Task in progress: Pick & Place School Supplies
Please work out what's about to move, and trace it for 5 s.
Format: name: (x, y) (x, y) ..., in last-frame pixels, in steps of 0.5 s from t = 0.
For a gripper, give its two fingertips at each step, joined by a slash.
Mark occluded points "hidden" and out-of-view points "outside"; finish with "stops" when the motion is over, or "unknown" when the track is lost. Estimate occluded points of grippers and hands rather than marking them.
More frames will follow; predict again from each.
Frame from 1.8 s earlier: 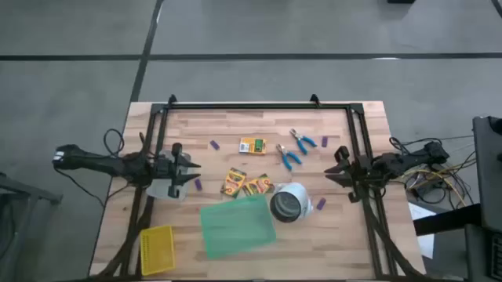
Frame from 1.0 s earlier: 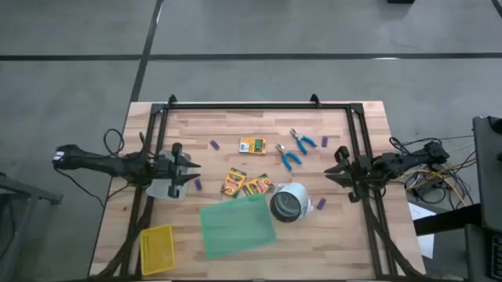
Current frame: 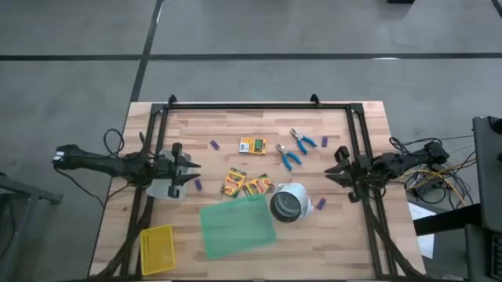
robot's right gripper: (326, 176)/(324, 173) (326, 176)/(324, 173) (325, 176)/(324, 173) (325, 176)/(324, 173) (325, 176)/(324, 173) (325, 176)/(324, 173) (328, 174)/(327, 171) (330, 149)/(330, 146) (343, 122)/(345, 122) (334, 127)/(336, 127) (333, 129)/(337, 130)

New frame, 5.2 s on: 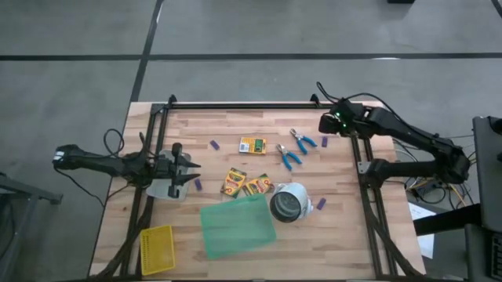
robot's right gripper: (330, 129)/(337, 130) (327, 133)/(335, 134) (322, 137)/(331, 137) (321, 138)/(329, 138) (322, 137)/(329, 138) (320, 139)/(328, 140) (321, 141)/(327, 142) (321, 141)/(323, 141) (320, 138)/(322, 139) stops

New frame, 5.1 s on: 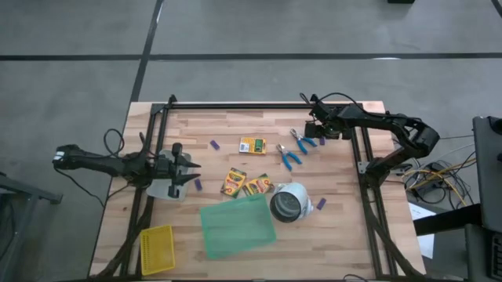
robot's right gripper: (319, 136)/(325, 136) (317, 137)/(325, 138) (317, 139)/(324, 139) (319, 139)/(322, 139) (319, 134)/(322, 134) (317, 122)/(319, 122) (302, 119)/(303, 117) (287, 146)/(287, 143) (279, 174)/(279, 171) (281, 189)/(281, 185) (265, 206)/(266, 202)

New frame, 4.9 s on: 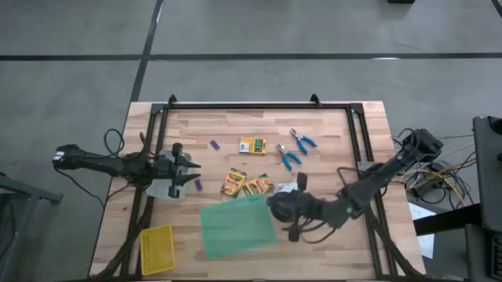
robot's right gripper: (268, 204)/(269, 200) (255, 219)/(256, 215) (255, 225)/(256, 222) (253, 220)/(254, 217) (254, 216)/(255, 213) (261, 217)/(261, 214) (270, 217)/(270, 214) (263, 220)/(263, 217) (267, 225)/(269, 222) (263, 231)/(265, 227) (260, 231)/(262, 228)

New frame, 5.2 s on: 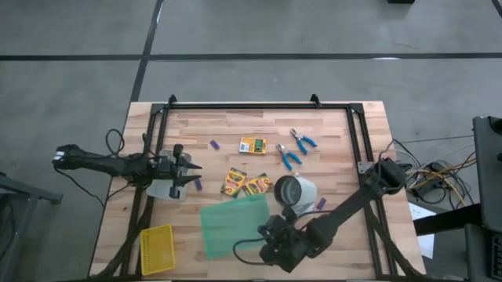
robot's right gripper: (259, 230)/(261, 227) (258, 227)/(259, 225) (261, 228)/(263, 226) (261, 230)/(265, 226) (257, 230)/(260, 225) (259, 212)/(262, 206) (295, 195)/(300, 192) (326, 189)/(332, 187) (329, 190)/(335, 189) (329, 191)/(335, 191) (324, 193)/(330, 196)

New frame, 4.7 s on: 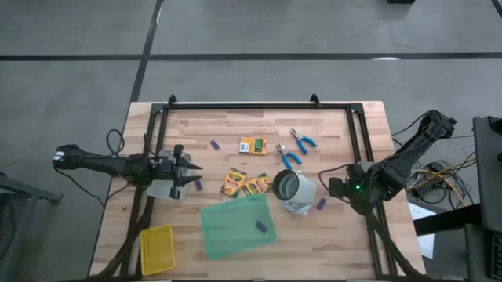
robot's right gripper: (331, 192)/(337, 193) (321, 195)/(327, 197) (323, 193)/(329, 195) (329, 195)/(329, 188) (328, 198)/(327, 192) (323, 204)/(322, 198) (317, 198)/(318, 193) (317, 202)/(318, 196) (322, 206)/(322, 201) (329, 213)/(328, 207) (332, 215)/(330, 209)

